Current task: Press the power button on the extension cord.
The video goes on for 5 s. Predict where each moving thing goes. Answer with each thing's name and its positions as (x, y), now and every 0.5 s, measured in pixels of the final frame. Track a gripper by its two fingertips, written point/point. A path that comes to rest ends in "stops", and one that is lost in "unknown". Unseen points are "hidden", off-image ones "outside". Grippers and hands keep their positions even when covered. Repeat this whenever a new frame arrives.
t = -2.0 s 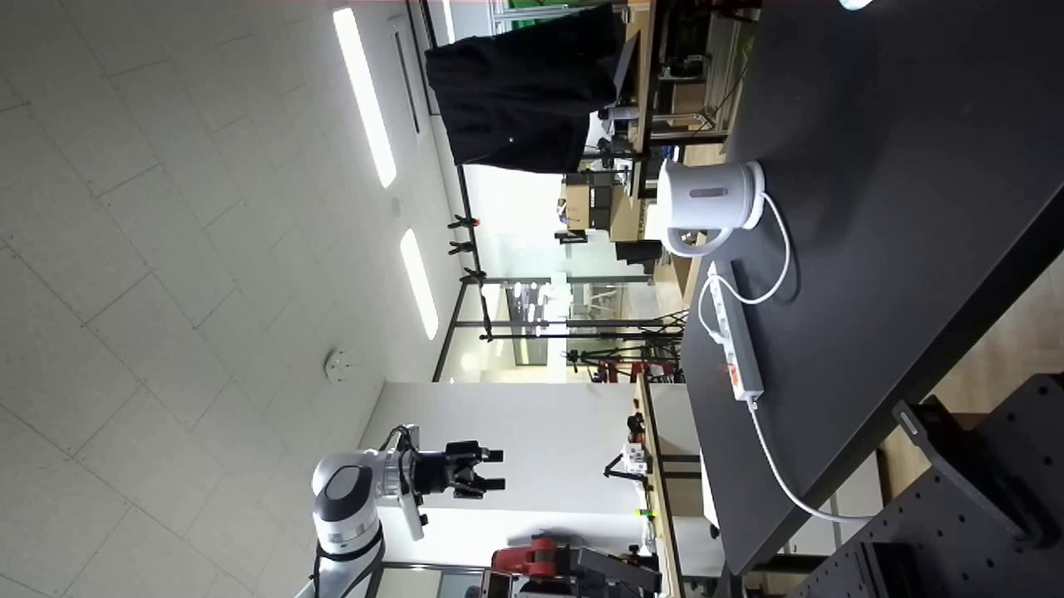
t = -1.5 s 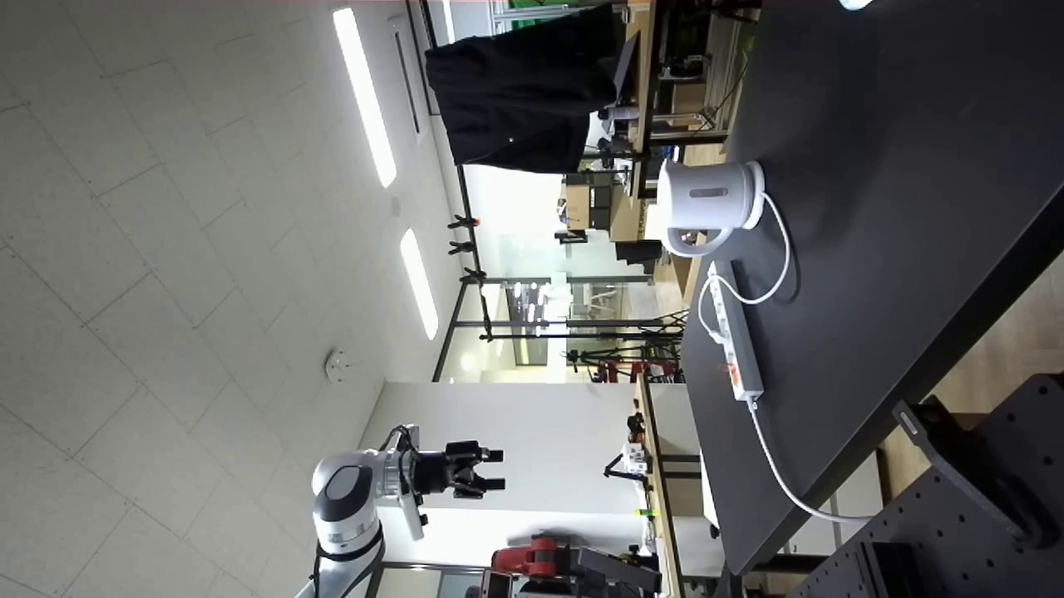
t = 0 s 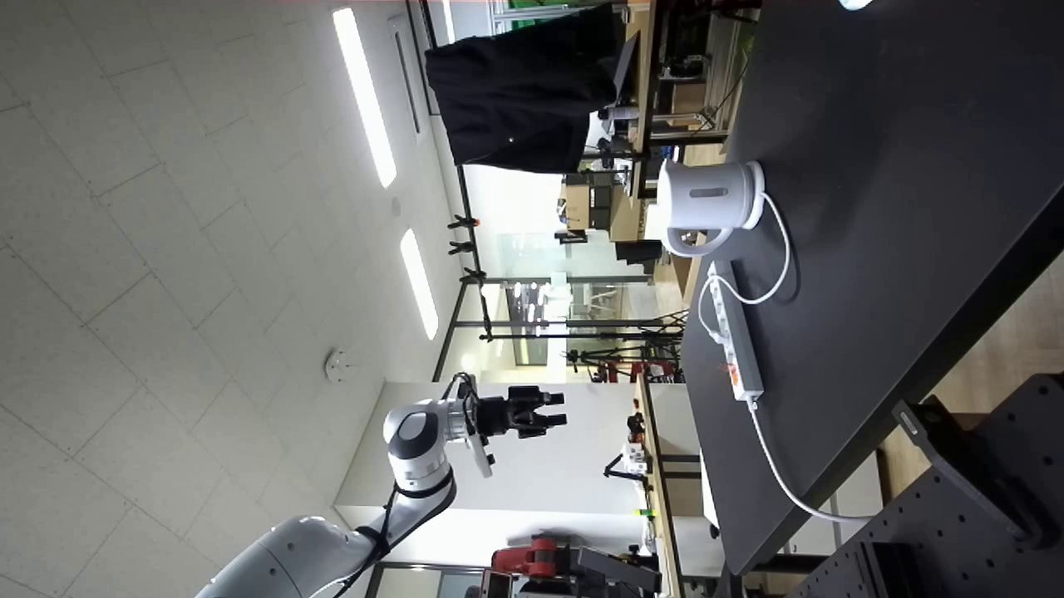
black robot gripper: (564, 399)/(567, 419) (581, 402)/(581, 409) (615, 381)/(615, 385) (659, 377)/(659, 380) (660, 376)/(660, 380) (662, 375)/(662, 379) (680, 375)/(680, 378) (700, 374)/(700, 378) (716, 374)/(716, 377) (722, 375)/(722, 379) (728, 376)/(728, 380)

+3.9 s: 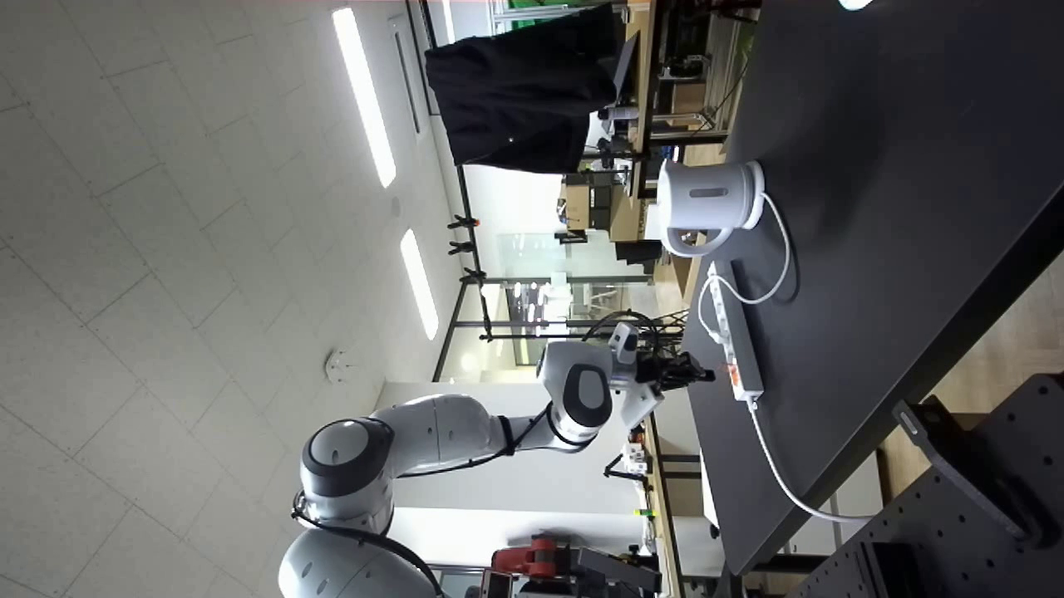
black robot gripper: (715, 374)/(715, 377) (721, 375)/(721, 378) (726, 376)/(726, 379) (732, 377)/(732, 380) (735, 375)/(735, 379) (738, 374)/(738, 377) (738, 374)/(738, 377) (738, 374)/(738, 377) (738, 375)/(738, 379) (738, 379)/(738, 383) (726, 385)/(726, 390)

